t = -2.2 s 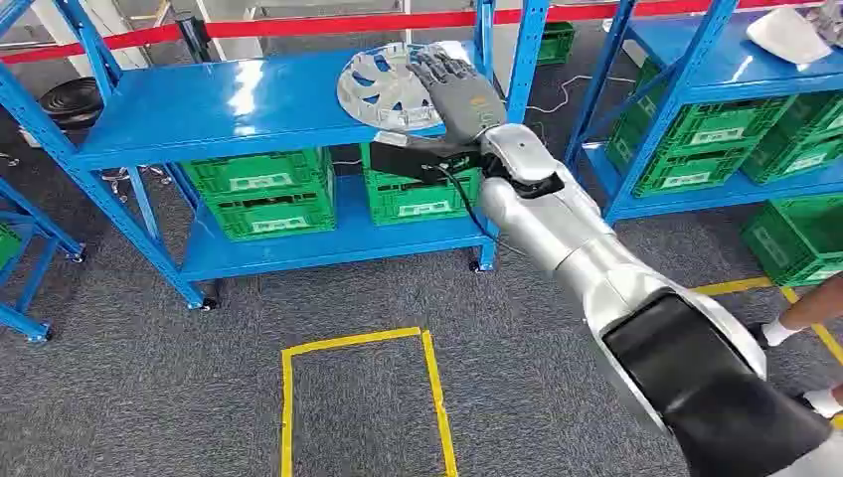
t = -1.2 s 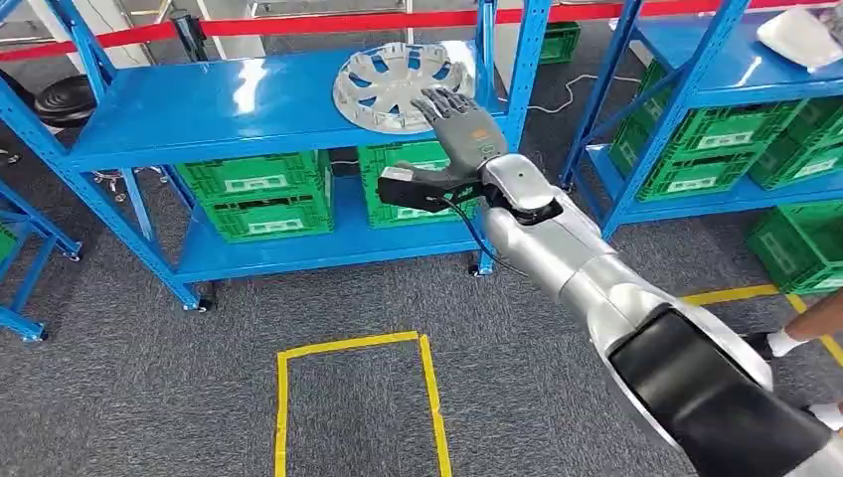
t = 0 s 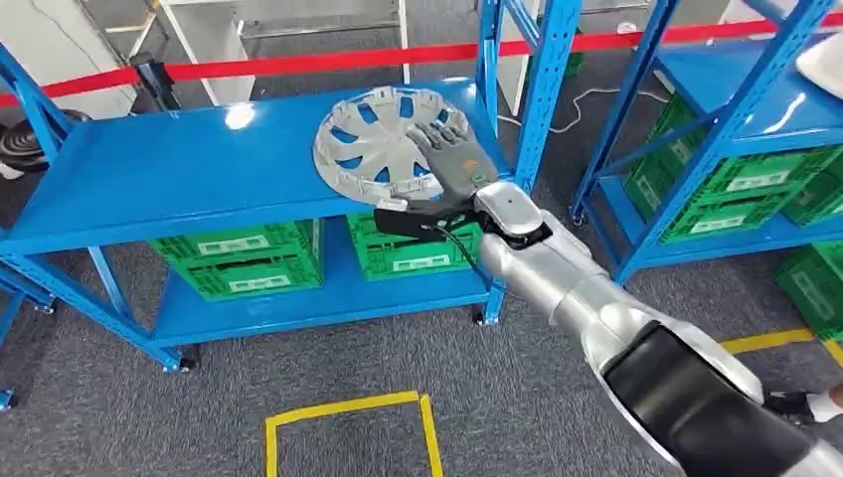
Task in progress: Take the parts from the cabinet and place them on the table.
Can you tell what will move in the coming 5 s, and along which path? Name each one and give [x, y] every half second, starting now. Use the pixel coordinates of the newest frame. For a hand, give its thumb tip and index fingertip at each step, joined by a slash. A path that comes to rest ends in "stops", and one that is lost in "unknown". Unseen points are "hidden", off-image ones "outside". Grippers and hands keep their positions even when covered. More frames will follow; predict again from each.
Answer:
grey plastic hubcap: [393, 146] [394, 171] [395, 195] [414, 221] [411, 232] stops
five-fingered robot hand: [421, 163]/[406, 132] [411, 167]/[396, 135] [401, 171]/[385, 138] [398, 177]/[383, 144] [410, 183]/[395, 153] [405, 204]/[389, 175] [395, 229]/[379, 199] [388, 255]/[370, 224] [390, 278]/[371, 248] [396, 282]/[383, 254] [404, 277]/[399, 255]

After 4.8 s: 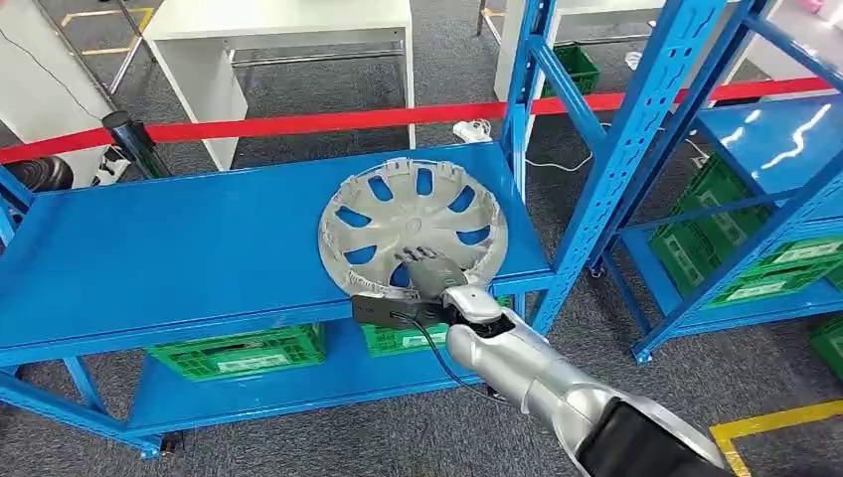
grey plastic hubcap: [414, 235] [412, 221] [405, 209] [398, 196] [382, 140] [366, 84] [349, 42] [328, 53] [307, 64] [288, 72] [281, 72]
five-fingered robot hand: [402, 282]/[395, 256] [408, 270]/[406, 253] [395, 248]/[389, 226] [382, 225]/[373, 199] [372, 177]/[364, 145] [361, 128]/[355, 92] [350, 93]/[344, 52] [336, 110]/[327, 67] [322, 126]/[309, 83] [310, 140]/[293, 95] [303, 142]/[283, 98]

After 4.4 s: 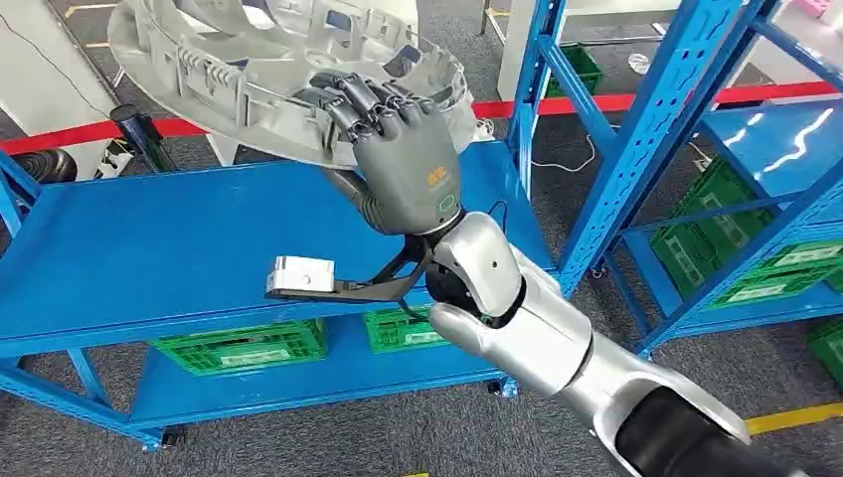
grey plastic hubcap: [290, 72] [283, 72] [276, 72] [269, 72] [262, 70] [256, 69] [253, 70] [250, 72] [252, 74] [261, 78] [269, 90]
five-fingered robot hand: [311, 140]/[295, 95] [304, 142]/[285, 98] [298, 143]/[275, 101] [292, 145]/[267, 103] [291, 146]/[267, 103] [288, 146]/[265, 103] [281, 146]/[257, 102] [273, 145]/[249, 101] [271, 146]/[248, 101] [276, 147]/[254, 104] [280, 154]/[259, 112]

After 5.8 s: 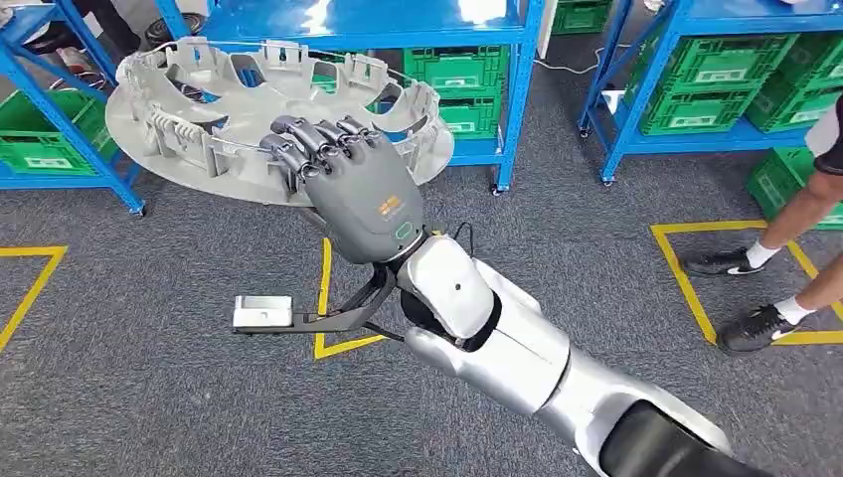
grey plastic hubcap: [279, 128] [277, 130] [258, 123] [253, 120] [262, 125] [274, 134] [269, 140] [274, 132] [285, 129] [280, 124] [276, 115]
five-fingered robot hand: [283, 179]/[261, 141] [281, 183]/[258, 146] [267, 178]/[243, 139] [262, 177]/[238, 138] [270, 182]/[246, 143] [281, 191]/[257, 153] [277, 198]/[252, 161] [283, 196]/[258, 159] [287, 192]/[263, 155] [286, 184]/[262, 147] [283, 176]/[259, 138]

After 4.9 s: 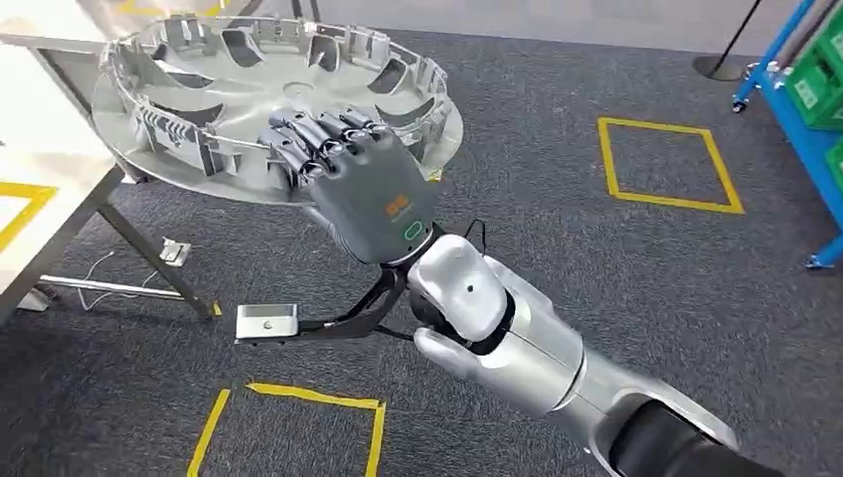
grey plastic hubcap: [277, 115] [273, 119] [267, 115] [282, 129] [283, 136] [282, 142] [282, 144] [285, 141] [288, 138] stops
five-fingered robot hand: [283, 175]/[259, 137] [283, 177]/[259, 140] [278, 175]/[254, 138] [288, 188]/[265, 153] [288, 194]/[266, 159] [286, 198]/[263, 163] [286, 199]/[264, 165] [290, 197]/[267, 162] [294, 194]/[271, 158] [300, 189]/[277, 154] [302, 188]/[279, 151]

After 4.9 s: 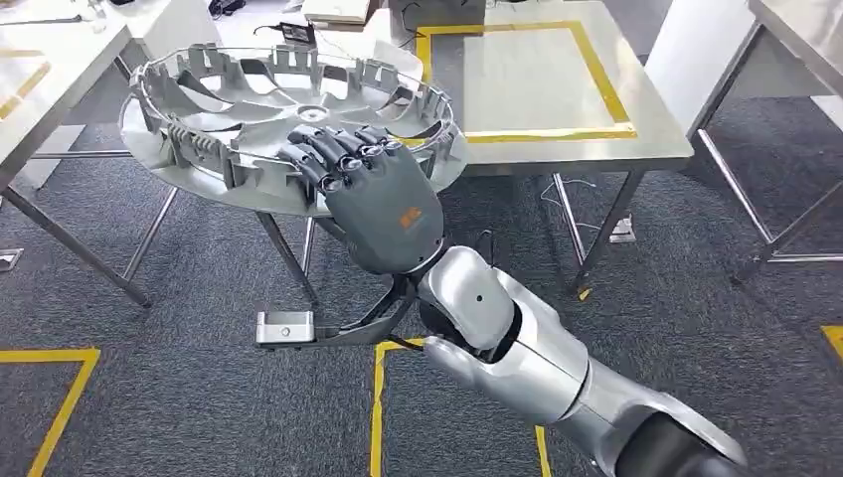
grey plastic hubcap: [292, 134] [293, 131] [310, 139] [308, 135] [303, 134] [303, 135] [305, 135] [310, 138] [312, 129] [309, 124] [305, 121]
five-fingered robot hand: [302, 188]/[279, 152] [303, 187]/[280, 150] [316, 192]/[295, 157] [317, 187]/[296, 151] [311, 187]/[289, 151] [312, 188]/[289, 152] [311, 185]/[290, 148] [317, 186]/[297, 149] [318, 177]/[297, 142] [317, 172]/[296, 137] [316, 169]/[295, 133]

